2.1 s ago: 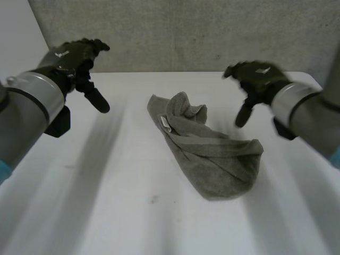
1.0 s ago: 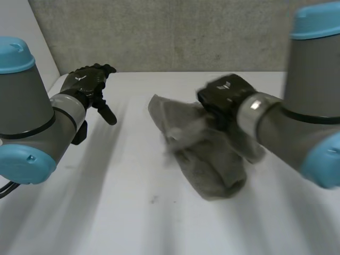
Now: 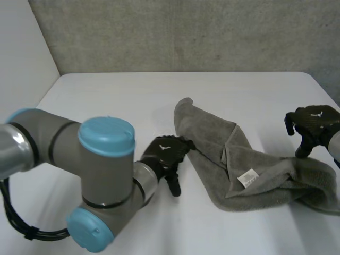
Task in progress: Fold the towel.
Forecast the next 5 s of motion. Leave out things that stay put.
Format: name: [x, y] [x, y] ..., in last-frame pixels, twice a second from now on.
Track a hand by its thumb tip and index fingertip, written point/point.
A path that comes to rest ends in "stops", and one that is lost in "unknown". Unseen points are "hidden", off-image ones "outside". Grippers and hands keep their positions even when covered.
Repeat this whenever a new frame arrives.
gray towel: [245, 167] [245, 167] [244, 167] [244, 166] [196, 168] [182, 168] [193, 156] [207, 156] [210, 161] [209, 159] [208, 157]
left robot hand: [177, 193]/[194, 148] [209, 197]/[228, 167] [206, 192]/[222, 170] [204, 187]/[216, 173] [149, 154]/[160, 142] [126, 167]/[136, 156] [118, 170]/[128, 159] [122, 162]/[132, 151] [126, 160]/[136, 150] [128, 164]/[137, 154] [128, 166]/[138, 155]
right robot hand: [301, 155]/[291, 133] [299, 167]/[288, 147] [299, 168]/[288, 147] [298, 169]/[288, 148] [276, 192]/[252, 146] [214, 229]/[182, 183] [238, 181]/[225, 160] [272, 164]/[261, 129] [271, 209]/[249, 163] [265, 222]/[241, 183] [262, 209]/[243, 181]

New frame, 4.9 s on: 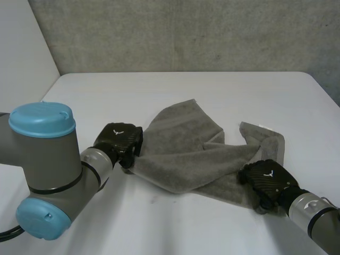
gray towel: [208, 157] [208, 157] [207, 156] [205, 154] [204, 154] [203, 148] [193, 162] [186, 113] [184, 142] [197, 125] [193, 139]
left robot hand: [128, 166]/[138, 155] [128, 166]/[138, 156] [127, 167]/[138, 157] [127, 168]/[137, 157] [127, 171]/[137, 159] [115, 152]/[127, 139] [105, 132]/[115, 122] [113, 66]/[120, 58] [111, 137]/[120, 129] [101, 97]/[112, 88] [131, 118]/[144, 82]
right robot hand: [262, 210]/[242, 181] [261, 204]/[246, 182] [261, 197]/[248, 181] [261, 191]/[246, 173] [262, 192]/[246, 175] [280, 133]/[265, 114] [275, 118]/[261, 103] [253, 46]/[243, 25] [258, 124]/[246, 107] [284, 73]/[273, 53] [268, 99]/[259, 83]

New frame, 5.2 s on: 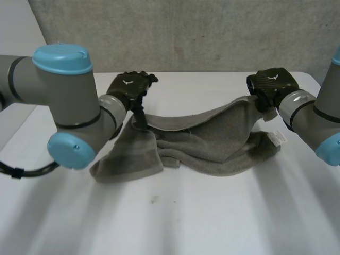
gray towel: [191, 145] [191, 145] [191, 146] [185, 145] [181, 144] [181, 144] [180, 143] [179, 143] [175, 140] [180, 149] [183, 132]
left robot hand: [143, 126]/[156, 80] [161, 158]/[164, 115] [163, 168]/[160, 135] [134, 158]/[137, 141] [124, 156]/[129, 145] [143, 166]/[144, 148] [143, 167]/[143, 146] [134, 160]/[135, 147] [104, 130]/[108, 122] [67, 132]/[74, 125] [61, 99]/[68, 92]
right robot hand: [261, 109]/[253, 96] [260, 117]/[251, 103] [258, 121]/[250, 107] [259, 119]/[251, 106] [260, 118]/[252, 105] [261, 120]/[252, 106] [260, 121]/[252, 108] [259, 124]/[251, 111] [273, 117]/[263, 104] [297, 140]/[280, 126] [289, 100]/[275, 85]

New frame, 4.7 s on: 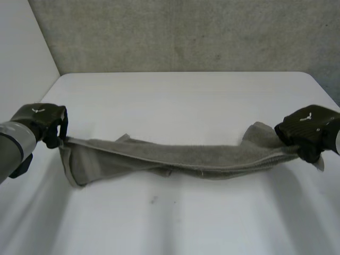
gray towel: [184, 156] [183, 116] [176, 71] [177, 134] [176, 138] [176, 138] [178, 132] [185, 130] [191, 150] [196, 166] [197, 165]
left robot hand: [54, 146]/[63, 138] [66, 67]/[72, 61] [55, 71]/[64, 60] [64, 158]/[74, 149] [83, 164]/[94, 145] [83, 165]/[93, 149] [72, 157]/[81, 142] [50, 140]/[63, 120] [61, 140]/[76, 120] [90, 150]/[104, 128] [96, 152]/[113, 116]
right robot hand: [307, 158]/[286, 144] [277, 61]/[267, 46] [268, 66]/[254, 47] [282, 175]/[266, 160] [279, 176]/[265, 160] [279, 178]/[264, 161] [287, 163]/[272, 145] [311, 133]/[294, 113] [313, 133]/[296, 117] [290, 148]/[275, 129] [288, 147]/[271, 115]

